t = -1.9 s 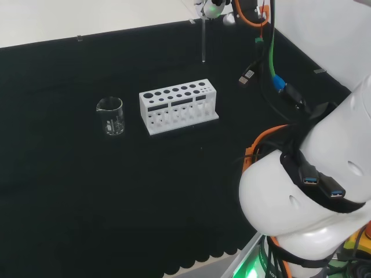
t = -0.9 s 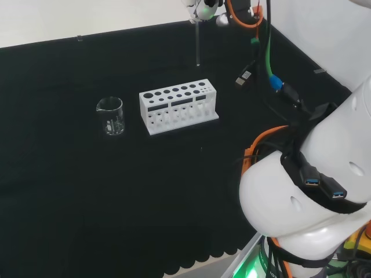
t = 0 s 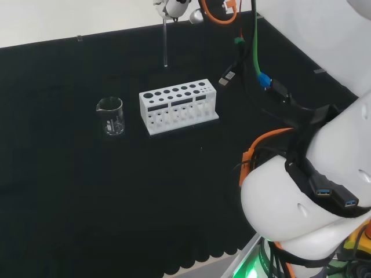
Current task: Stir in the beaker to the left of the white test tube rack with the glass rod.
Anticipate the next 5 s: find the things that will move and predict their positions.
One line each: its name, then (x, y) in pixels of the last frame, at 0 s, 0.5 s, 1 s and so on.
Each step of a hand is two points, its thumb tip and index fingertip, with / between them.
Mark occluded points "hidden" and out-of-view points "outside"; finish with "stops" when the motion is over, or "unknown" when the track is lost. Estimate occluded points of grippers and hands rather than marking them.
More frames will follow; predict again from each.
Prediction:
glass stirring rod: (165, 28) (131, 35) (110, 47) (98, 47) (96, 49) (97, 52) (98, 54) (101, 55) (104, 56) (107, 61) (107, 73)
five-fingered robot hand: (168, 17)/(162, 14) (133, 22)/(128, 19) (112, 33)/(106, 30) (100, 33)/(94, 30) (98, 35)/(92, 32) (99, 37)/(93, 34) (100, 39)/(93, 37) (103, 41)/(96, 38) (106, 42)/(99, 39) (109, 47)/(103, 44) (109, 60)/(103, 57)

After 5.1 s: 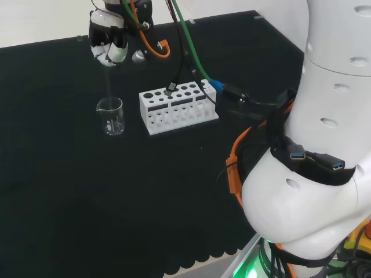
glass stirring rod: (107, 75) (108, 80) (110, 82) (103, 82) (100, 81) (106, 78) (113, 80) (108, 82) (103, 77) (111, 78) (117, 81)
five-fingered robot hand: (110, 63)/(103, 60) (110, 67)/(104, 64) (111, 69)/(105, 66) (106, 69)/(99, 66) (102, 68)/(95, 65) (109, 65)/(102, 62) (116, 68)/(109, 65) (111, 69)/(104, 66) (105, 64)/(99, 61) (114, 65)/(108, 62) (120, 69)/(114, 66)

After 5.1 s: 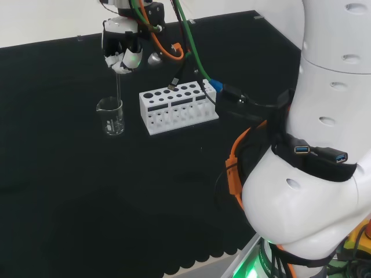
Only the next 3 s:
glass stirring rod: (118, 82) (117, 80) (115, 78) (114, 79) (111, 83) (110, 83) (110, 77)
five-fingered robot hand: (122, 70)/(115, 67) (121, 68)/(114, 65) (119, 66)/(113, 63) (117, 67)/(111, 64) (115, 71)/(108, 68) (113, 71)/(107, 68) (113, 65)/(106, 62)

